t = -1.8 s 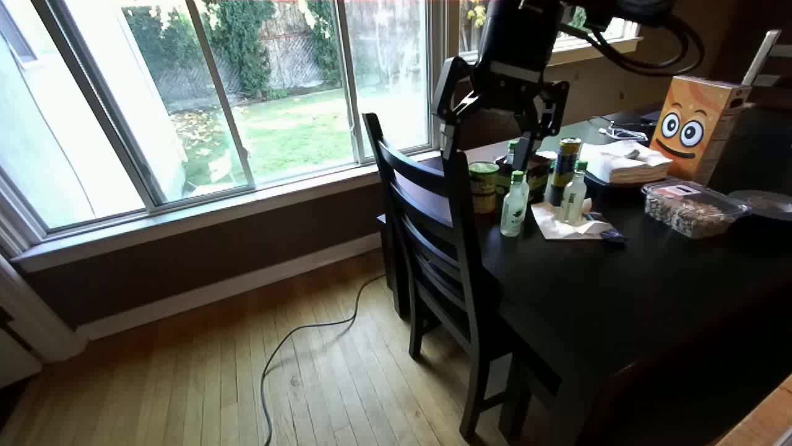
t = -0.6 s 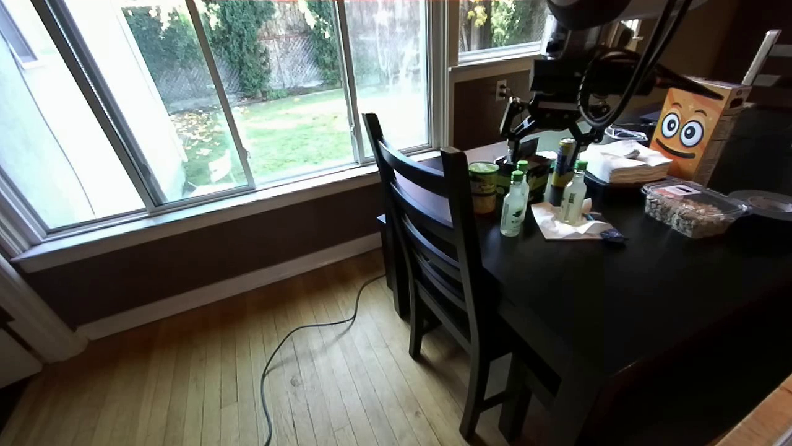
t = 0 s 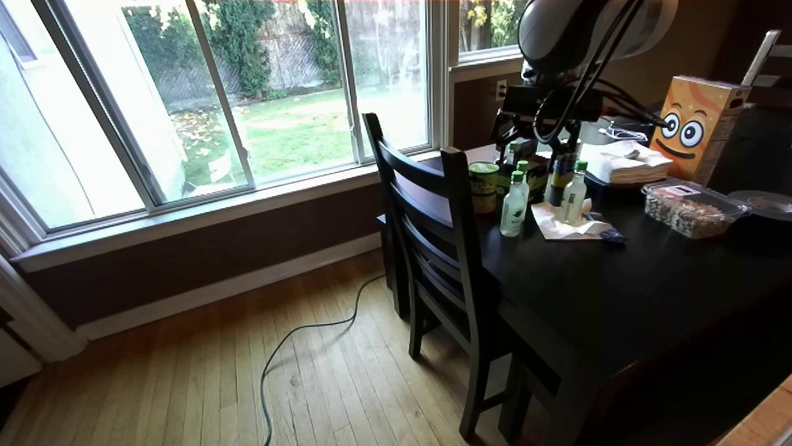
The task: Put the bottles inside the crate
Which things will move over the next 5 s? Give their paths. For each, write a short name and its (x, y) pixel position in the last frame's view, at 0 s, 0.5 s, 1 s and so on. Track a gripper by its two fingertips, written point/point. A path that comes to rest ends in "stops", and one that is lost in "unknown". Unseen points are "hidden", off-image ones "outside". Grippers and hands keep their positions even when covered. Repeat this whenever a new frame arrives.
small clear bottle with green cap: (514, 207) (514, 207) (514, 207) (514, 207) (514, 207) (517, 192) (523, 167) (530, 139) stops
gripper: (547, 168)/(503, 162) (545, 169)/(502, 163) (546, 169)/(506, 163) (529, 178)/(497, 172) (526, 181)/(501, 177) (520, 180)/(508, 178) (534, 156)/(521, 155) (546, 103)/(532, 102) (544, 92)/(532, 91) (541, 116)/(530, 114) (545, 115)/(534, 114)

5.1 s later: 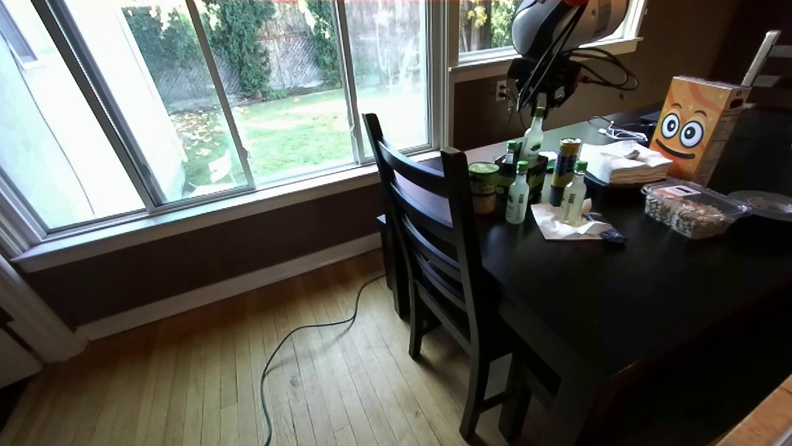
small clear bottle with green cap: (532, 141) (533, 153) (531, 161) (528, 169) stops
small clear bottle with green cap: (517, 196) (517, 196) (517, 196) (517, 196) (517, 196) (517, 196) (517, 196) (517, 196) (517, 195) (517, 194) (523, 176)
gripper: (545, 117)/(534, 115) (545, 130)/(534, 128) (543, 143)/(532, 141) (547, 125)/(520, 119) (539, 113)/(500, 109) (544, 124)/(503, 121) (549, 137)/(510, 135) (542, 158)/(513, 158) (538, 163)/(513, 163) (529, 168)/(515, 168) (534, 155)/(523, 155)

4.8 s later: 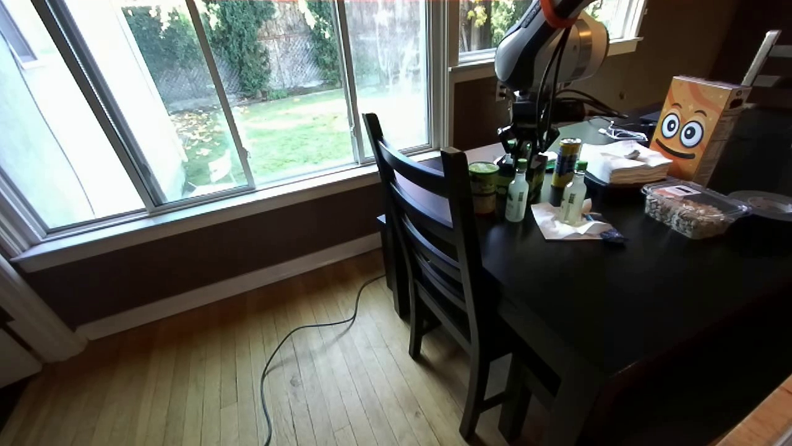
small clear bottle with green cap: (517, 193) (531, 150) (536, 115) (525, 108) (518, 119) (516, 128) (517, 131) (517, 137) (517, 144) (515, 154) (512, 165)
gripper: (527, 166)/(516, 167) (551, 121)/(539, 121) (553, 81)/(541, 80) (538, 76)/(527, 76) (531, 94)/(520, 93) (524, 105)/(514, 104) (528, 107)/(518, 107) (529, 113)/(519, 112) (529, 117)/(519, 117) (526, 136)/(516, 136) (535, 134)/(514, 133)

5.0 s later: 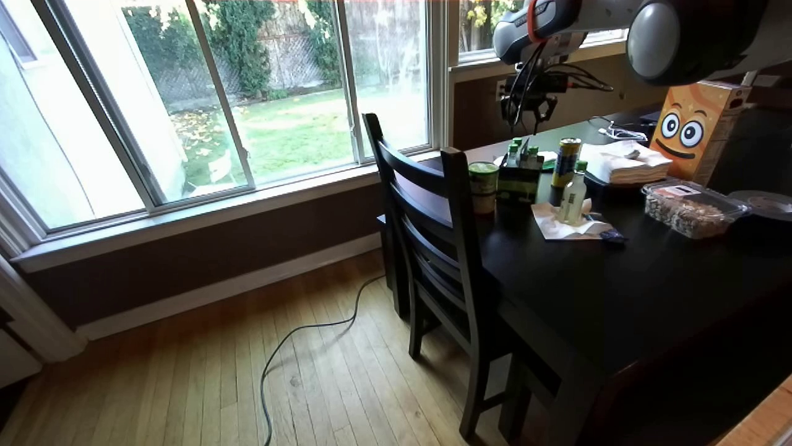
small clear bottle with green cap: (573, 196) (573, 196) (573, 196) (573, 196) (573, 196) (573, 196) (573, 196) (576, 191) (582, 169) (581, 144) (567, 136)
gripper: (535, 134)/(514, 133) (554, 127)/(520, 130) (571, 136)/(540, 143) (579, 144)/(551, 150) (575, 147)/(547, 154) (589, 155)/(561, 164) (588, 167)/(570, 172) (588, 168)/(579, 171) (599, 138)/(589, 141) (598, 115)/(588, 118) (583, 111)/(574, 114)

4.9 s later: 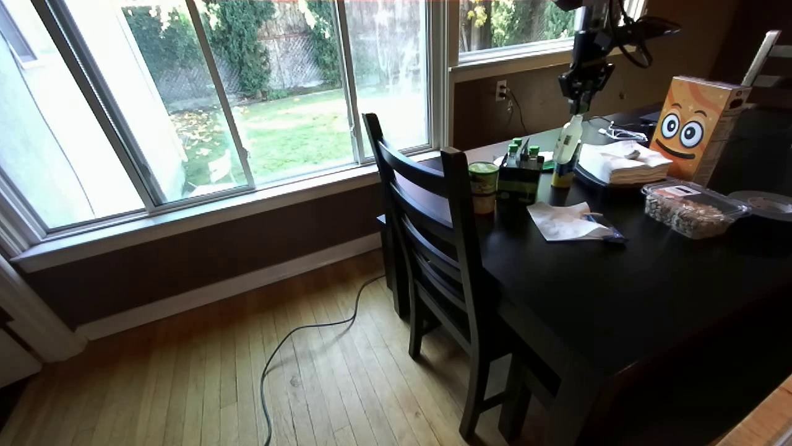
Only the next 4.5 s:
small clear bottle with green cap: (569, 136) (552, 133) (540, 140) (539, 146) (538, 151) (536, 155) (534, 160) (533, 165) stops
gripper: (585, 111)/(576, 114) (568, 107)/(560, 109) (555, 115)/(546, 117) (554, 120)/(546, 122) (554, 124)/(545, 126) (554, 133)/(545, 134) (552, 141)/(544, 142) (550, 146)/(541, 148) (551, 130)/(530, 135) (535, 99)/(511, 106)

